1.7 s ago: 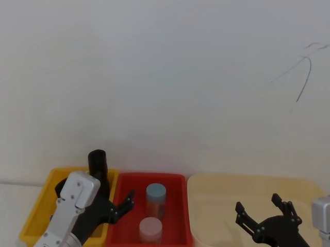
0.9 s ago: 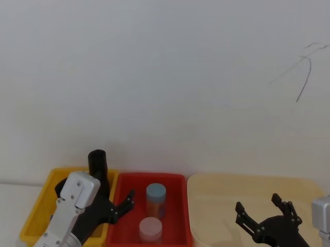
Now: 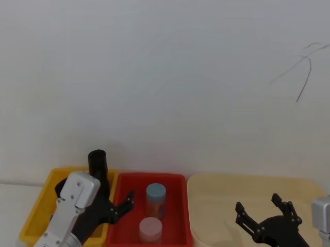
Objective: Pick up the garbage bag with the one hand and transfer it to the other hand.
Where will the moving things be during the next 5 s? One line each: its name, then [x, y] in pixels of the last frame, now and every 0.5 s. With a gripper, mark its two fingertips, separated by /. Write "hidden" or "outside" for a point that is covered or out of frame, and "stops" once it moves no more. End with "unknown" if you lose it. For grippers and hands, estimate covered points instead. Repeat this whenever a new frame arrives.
robot's left gripper: [100, 174]/[132, 192] [100, 174]/[132, 192] [100, 174]/[132, 192] [95, 176]/[127, 195] [74, 183]/[106, 201] [52, 188]/[84, 204] [47, 189]/[79, 203] [43, 191]/[75, 203] [49, 189]/[81, 201] [49, 187]/[81, 198] [58, 187]/[88, 198]

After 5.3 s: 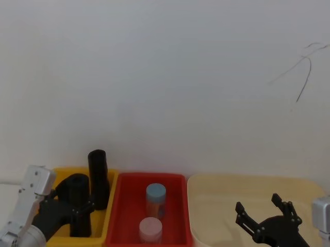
black garbage bag roll: [78, 204] [78, 204] [78, 204] [79, 204] [81, 203] [83, 196] [87, 175] [102, 166] [128, 170] [152, 173] [165, 173]
robot's left gripper: [63, 187]/[93, 198] [65, 186]/[95, 197] [72, 185]/[101, 196] [78, 185]/[100, 194] [82, 186]/[97, 192] [86, 178]/[100, 185] [89, 151]/[103, 161] [105, 142]/[117, 154] [136, 148]/[147, 161] [163, 149]/[173, 163] [175, 150]/[184, 163]
robot's right gripper: [237, 204]/[272, 195] [237, 204]/[272, 195] [237, 204]/[272, 195] [237, 204]/[272, 195] [238, 204]/[272, 195] [232, 205]/[266, 193] [220, 214]/[252, 193] [220, 225]/[250, 197] [217, 223]/[247, 194] [205, 219]/[234, 192] [187, 221]/[216, 192]

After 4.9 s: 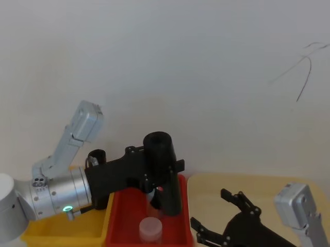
black garbage bag roll: [163, 173] [171, 174] [175, 179] [179, 182] [182, 185] [184, 189] [185, 191] [192, 189] [203, 186] [214, 183] [232, 176]
robot's left gripper: [173, 150]/[183, 164] [181, 151]/[190, 165] [186, 154]/[195, 169] [189, 155]/[197, 170] [194, 160]/[203, 175] [200, 168]/[209, 182] [202, 170]/[210, 185] [201, 168]/[213, 189] [195, 163]/[213, 192] [181, 155]/[199, 182] [160, 148]/[179, 171]
robot's right gripper: [191, 220]/[220, 192] [174, 223]/[202, 193] [165, 221]/[192, 191] [161, 219]/[188, 191] [157, 218]/[183, 190] [154, 216]/[179, 189] [158, 209]/[172, 194] [160, 207]/[174, 193] [169, 201]/[184, 188] [186, 195]/[201, 182] [209, 186]/[225, 175]

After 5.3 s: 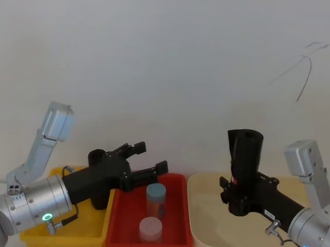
black garbage bag roll: [244, 171] [256, 168] [258, 170] [248, 185] [225, 224] [219, 227] stops
robot's left gripper: [146, 146]/[167, 166] [124, 148]/[149, 163] [117, 156]/[144, 167] [120, 159]/[147, 169] stops
robot's right gripper: [221, 179]/[237, 170] [235, 175]/[251, 167] [238, 178]/[254, 170] [232, 184]/[248, 175] [224, 190]/[250, 175] [222, 192]/[248, 176] [199, 203]/[224, 184] [178, 211]/[201, 189] [162, 217]/[184, 193] [154, 219]/[176, 197] [149, 223]/[171, 203]

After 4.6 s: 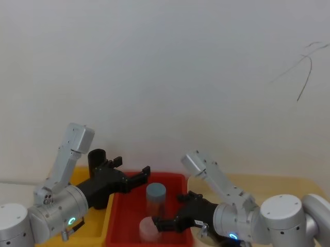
pink-lidded jar: [151, 231] [151, 231] [151, 231] [151, 231] [151, 231] [151, 231] [151, 231] [151, 231] [152, 230] [163, 215] [188, 182]
robot's right gripper: [153, 220]/[175, 198] [148, 225]/[170, 205] [145, 227]/[167, 207] [140, 224]/[162, 205] [133, 228]/[156, 208] [130, 231]/[153, 212] [130, 233]/[153, 214] [133, 233]/[152, 217] [136, 232]/[151, 219] [147, 214]/[162, 202] [173, 174]/[190, 165]

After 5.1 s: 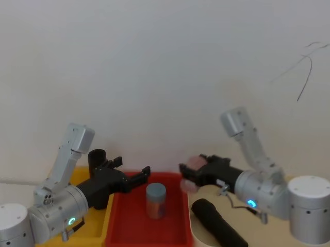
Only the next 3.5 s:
pink-lidded jar: [193, 175] [226, 156] [242, 171] [244, 182] [254, 207] [260, 219] stops
robot's left gripper: [122, 160]/[149, 170] [122, 160]/[149, 170] [122, 160]/[149, 170] [122, 160]/[149, 170] [122, 160]/[149, 170] [122, 160]/[149, 171] [134, 161]/[160, 172] [140, 162]/[166, 173]
robot's right gripper: [179, 167]/[197, 158] [216, 147]/[235, 140] [229, 163]/[248, 157] [230, 177]/[249, 170] [233, 179]/[256, 170] [232, 179]/[259, 168] [230, 169]/[259, 157] [227, 163]/[259, 151]

